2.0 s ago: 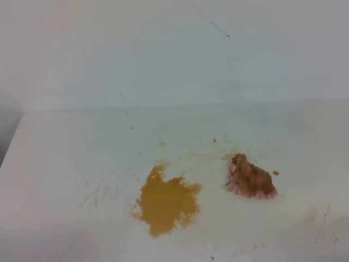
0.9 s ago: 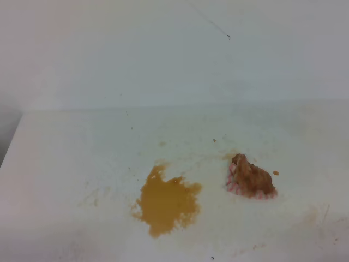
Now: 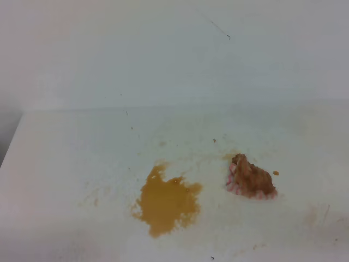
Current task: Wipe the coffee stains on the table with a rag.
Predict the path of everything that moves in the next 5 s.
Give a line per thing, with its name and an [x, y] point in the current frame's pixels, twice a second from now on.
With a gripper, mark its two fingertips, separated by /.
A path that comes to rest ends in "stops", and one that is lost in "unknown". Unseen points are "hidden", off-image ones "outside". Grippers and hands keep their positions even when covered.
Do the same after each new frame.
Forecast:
stained pink striped rag: [250, 180] [250, 180] [250, 180] [250, 180] [250, 180] [250, 180] [245, 176] [208, 171] [150, 213] [166, 217] [151, 213]
robot's right gripper: outside outside outside outside [297, 133]/[312, 125] [249, 156]/[272, 142] [249, 173]/[261, 166] [204, 155]/[207, 153] [147, 209]/[150, 205] [183, 201]/[186, 199] [179, 173]/[181, 171]

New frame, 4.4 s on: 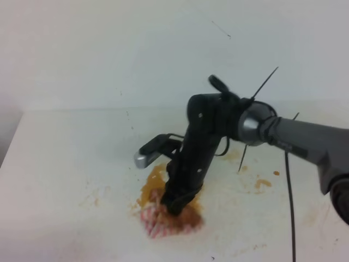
stained pink striped rag: [170, 217] [154, 214] [138, 210] [148, 186] [201, 172] [223, 173] [246, 169] [279, 128] [281, 140] [276, 166] [274, 176]
robot's right gripper: [174, 210]/[177, 207] [190, 176]/[192, 174] [133, 187]/[135, 184] [157, 182]/[160, 180] [209, 158]/[212, 157] [221, 170]/[224, 168] [263, 158]/[265, 156] [294, 115]/[298, 113] [291, 130]/[299, 125] [286, 120]/[305, 108] [336, 62]/[338, 61]

